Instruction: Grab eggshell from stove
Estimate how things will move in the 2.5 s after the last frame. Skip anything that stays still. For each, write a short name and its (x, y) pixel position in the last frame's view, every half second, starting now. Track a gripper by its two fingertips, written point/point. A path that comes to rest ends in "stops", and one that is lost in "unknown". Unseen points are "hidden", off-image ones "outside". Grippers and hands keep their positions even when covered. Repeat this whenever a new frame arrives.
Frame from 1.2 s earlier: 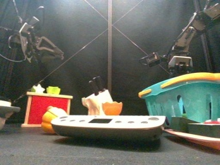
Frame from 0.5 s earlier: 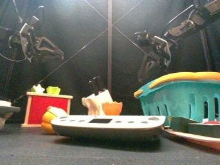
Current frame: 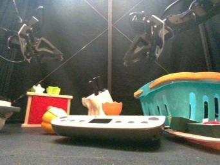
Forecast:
right gripper: (124, 62)/(126, 65) (116, 77)/(118, 80) (116, 96)/(119, 98) (114, 104)/(120, 106) (114, 103)/(118, 105) (113, 103)/(116, 104)

